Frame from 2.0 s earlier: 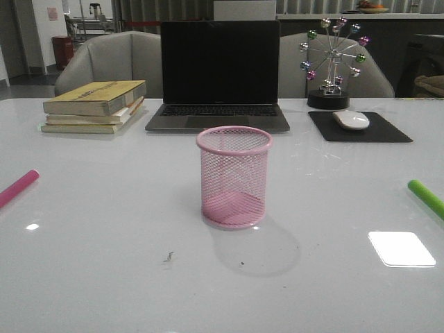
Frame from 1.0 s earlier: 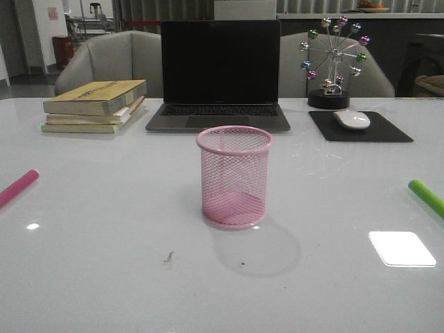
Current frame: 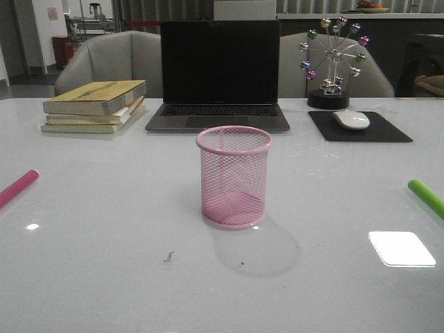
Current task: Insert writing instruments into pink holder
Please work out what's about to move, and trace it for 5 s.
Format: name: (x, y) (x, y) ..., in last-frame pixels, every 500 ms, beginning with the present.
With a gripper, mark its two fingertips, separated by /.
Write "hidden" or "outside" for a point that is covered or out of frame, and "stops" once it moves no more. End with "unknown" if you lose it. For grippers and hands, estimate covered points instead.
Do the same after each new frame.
green marker: (432, 203) (432, 203) (432, 203) (433, 205) (398, 149) (339, 55) (236, 91) (229, 162) stops
robot's left gripper: outside outside outside outside outside outside outside outside outside outside outside/(29, 174)
robot's right gripper: outside outside (432, 177)/outside (404, 191)/(440, 192) (404, 170)/(425, 171) (319, 5)/(340, 7) (222, 55)/(241, 55) (226, 50)/(261, 49) (389, 13)/(433, 12) outside outside

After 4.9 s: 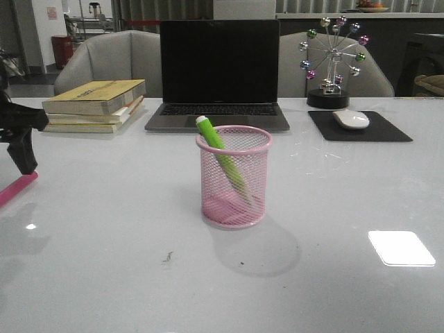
pink marker: (12, 191) (10, 191) (9, 160) (13, 126) (158, 47) (239, 133) (244, 161) stops
robot's left gripper: outside/(23, 170) (10, 177)/(34, 178) (8, 184)/(23, 184) (23, 97)/(38, 98) outside (253, 73)/(272, 76) (212, 4)/(246, 4) (11, 1)/(36, 13) outside outside outside

